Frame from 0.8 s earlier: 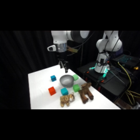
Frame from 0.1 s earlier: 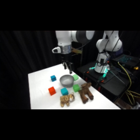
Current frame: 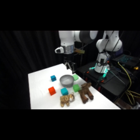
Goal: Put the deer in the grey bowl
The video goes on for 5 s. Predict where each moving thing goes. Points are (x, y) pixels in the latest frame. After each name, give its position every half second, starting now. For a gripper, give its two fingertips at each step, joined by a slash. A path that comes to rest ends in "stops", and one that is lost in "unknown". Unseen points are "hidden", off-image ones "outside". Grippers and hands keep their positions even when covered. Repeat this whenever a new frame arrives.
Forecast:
brown plush deer: (86, 92) (86, 92) (86, 92) (86, 92) (86, 92) (86, 93) (83, 87) (79, 78) (70, 70) (67, 75) (67, 77)
gripper: (68, 69)/(74, 74) (78, 74)/(85, 79) (82, 80)/(91, 85) (84, 86)/(93, 90) (84, 90)/(92, 93) (85, 91)/(88, 92) (85, 88)/(86, 89) (80, 75)/(81, 76) (70, 68)/(71, 68) (68, 73)/(68, 74) (66, 75)/(66, 76)

